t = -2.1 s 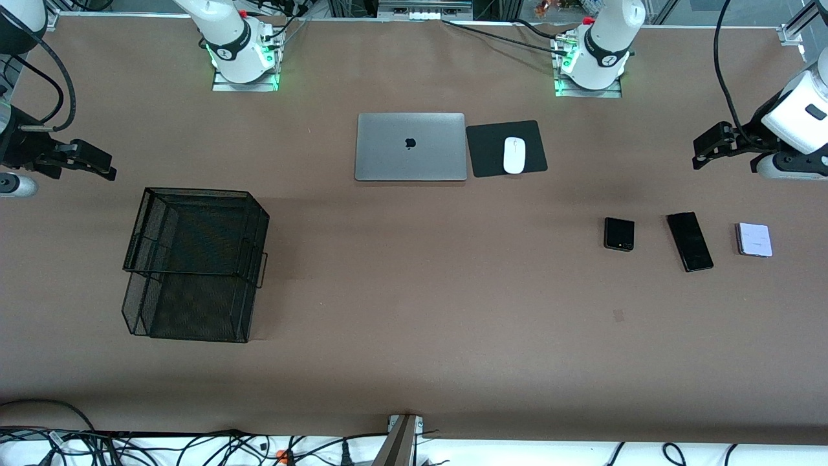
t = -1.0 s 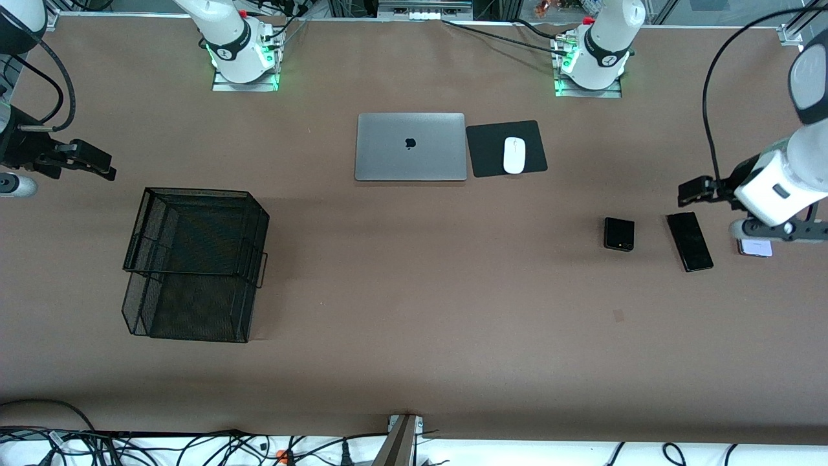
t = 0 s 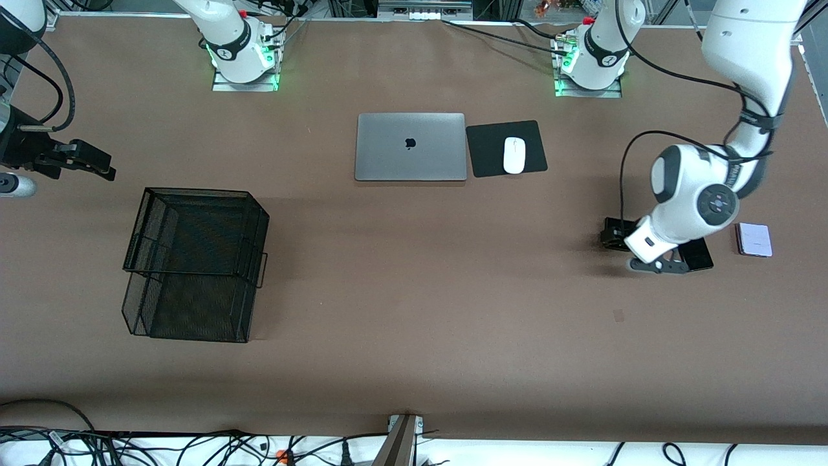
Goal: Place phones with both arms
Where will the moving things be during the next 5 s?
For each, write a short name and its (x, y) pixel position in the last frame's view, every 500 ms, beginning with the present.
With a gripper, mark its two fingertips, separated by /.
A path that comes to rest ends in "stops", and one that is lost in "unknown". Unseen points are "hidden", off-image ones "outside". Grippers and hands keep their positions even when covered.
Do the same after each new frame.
small black folded phone: (620, 234) (620, 234) (619, 234) (615, 236) (558, 239) (466, 234) hidden hidden (413, 238) stops
robot's left gripper: (605, 243)/(638, 246) (597, 235)/(630, 238) (600, 233)/(633, 237) (602, 234)/(629, 237) (554, 246)/(584, 253) (423, 232)/(452, 232) (403, 239)/(435, 236) (529, 251)/(568, 244) (643, 265)/(682, 261) (670, 247)/(702, 243) (674, 239)/(705, 235)
robot's right gripper: (61, 175)/(111, 177) (61, 175)/(111, 177) (61, 175)/(111, 177) (61, 175)/(111, 177) (61, 175)/(111, 177) (60, 175)/(111, 177) (61, 175)/(111, 177) (113, 197)/(162, 194) (292, 206)/(337, 202) (407, 196)/(447, 192) (399, 225)/(433, 214)

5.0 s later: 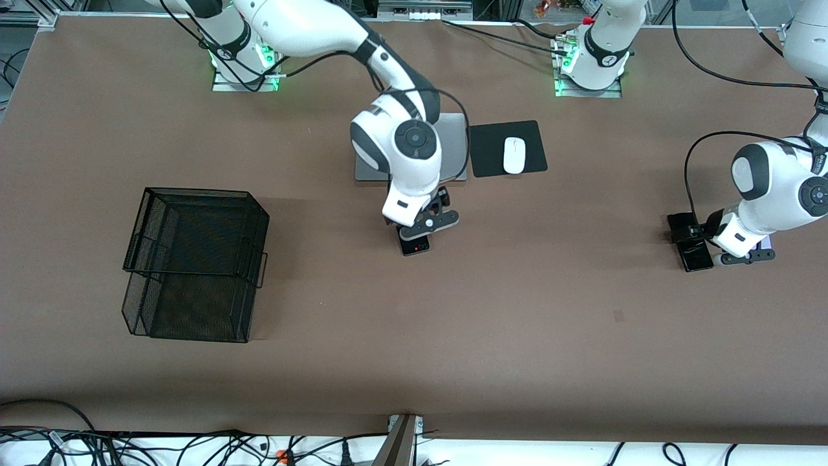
small black folded phone: (413, 238) (413, 238) (413, 238) hidden hidden hidden hidden (161, 238) (169, 238) hidden hidden
long black smartphone: (690, 241) (689, 243) (682, 251) (651, 259) (583, 254) (518, 247) (463, 239) (410, 230) stops
robot's left gripper: (674, 239)/(705, 236) (671, 239)/(697, 235) (667, 247)/(693, 245) (626, 254)/(657, 256) (561, 251)/(593, 253) (487, 233)/(517, 234) (398, 221)/(425, 220) (413, 233)/(447, 230) (569, 261)/(611, 253) (681, 256)/(722, 254) (726, 250)/(760, 254)
robot's right gripper: (399, 225)/(433, 214) (394, 243)/(425, 229) (395, 243)/(425, 230) (398, 243)/(424, 234) (381, 239)/(410, 231) (270, 230)/(306, 227) (158, 224)/(195, 225) (149, 229)/(181, 231) (145, 235)/(183, 237) (148, 227)/(190, 228) (273, 210)/(315, 217)

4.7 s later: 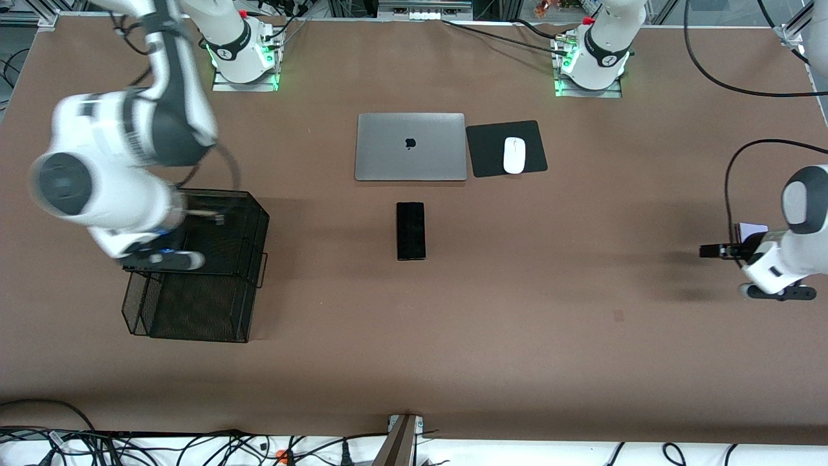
long black smartphone: (410, 230) (410, 230) (410, 230) (410, 230) (410, 230) (410, 230) (411, 230) (405, 227) (339, 221) (228, 217) (213, 222)
lilac folded phone: (754, 239) (754, 239) (754, 239) (754, 239) (753, 239) (750, 239) (744, 237) (740, 236) (740, 236) (735, 237) (698, 257)
robot's left gripper: (702, 252)/(740, 253) (735, 246)/(769, 251) (738, 241)/(770, 248) (739, 240)/(771, 246) (737, 243)/(769, 245) (733, 241)/(764, 240) (727, 242)/(757, 238) (724, 240)/(756, 235) (725, 238)/(757, 232) (721, 238)/(748, 233) (684, 253)/(715, 253)
robot's right gripper: (186, 221)/(229, 225) (326, 208)/(366, 215) (396, 214)/(432, 216) (400, 237)/(433, 236) (401, 239)/(433, 237) (394, 242)/(427, 242) (396, 241)/(425, 241) (397, 238)/(424, 238) (329, 229)/(361, 231) (203, 230)/(237, 231) (194, 232)/(225, 233)

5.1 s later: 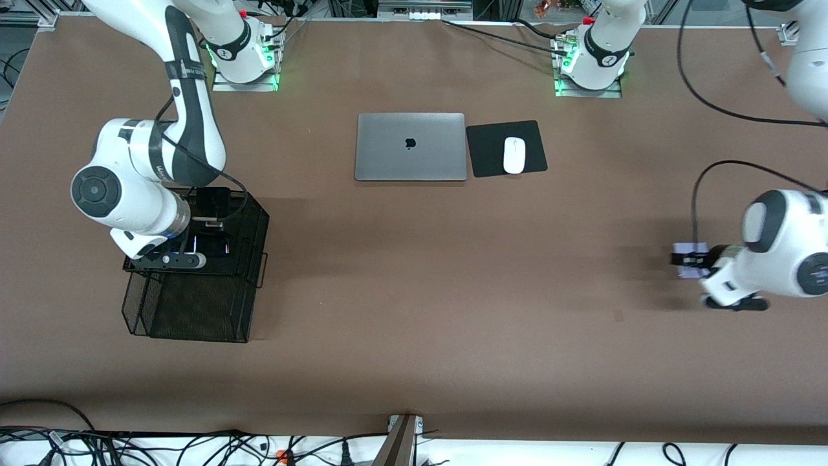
lilac folded phone: (692, 260) (566, 254) (447, 241) (419, 237) (419, 237) (419, 237) (419, 237) (419, 237) (419, 237) (419, 237) (390, 236)
robot's left gripper: (673, 257)/(705, 258) (548, 250)/(576, 256) (430, 231)/(458, 239) (402, 234)/(434, 239) (470, 244)/(508, 243) (572, 217)/(620, 219) (677, 196)/(729, 192) (678, 179)/(731, 181) (682, 171)/(735, 173) stops
robot's right gripper: (195, 232)/(226, 233) (196, 239)/(227, 241) (188, 246)/(227, 248) (164, 235)/(207, 236) (179, 232)/(221, 236) (307, 216)/(345, 229) (398, 214)/(430, 230) (404, 224)/(437, 233) (403, 235)/(435, 241) (408, 232)/(435, 236) (403, 228)/(432, 233)

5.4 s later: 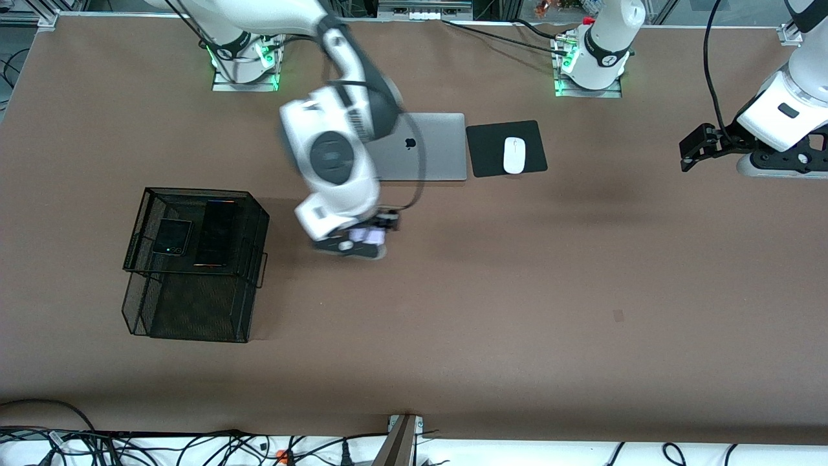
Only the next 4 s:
lilac folded phone: (367, 236) (232, 282) (184, 311) (186, 325) (192, 328) stops
robot's right gripper: (348, 225)/(382, 230) (219, 269)/(255, 269) (153, 307)/(190, 298) (169, 326)/(202, 315) (178, 326)/(210, 315) (149, 309)/(187, 298) (111, 263)/(155, 253) (98, 215)/(144, 213) (62, 167)/(112, 169)

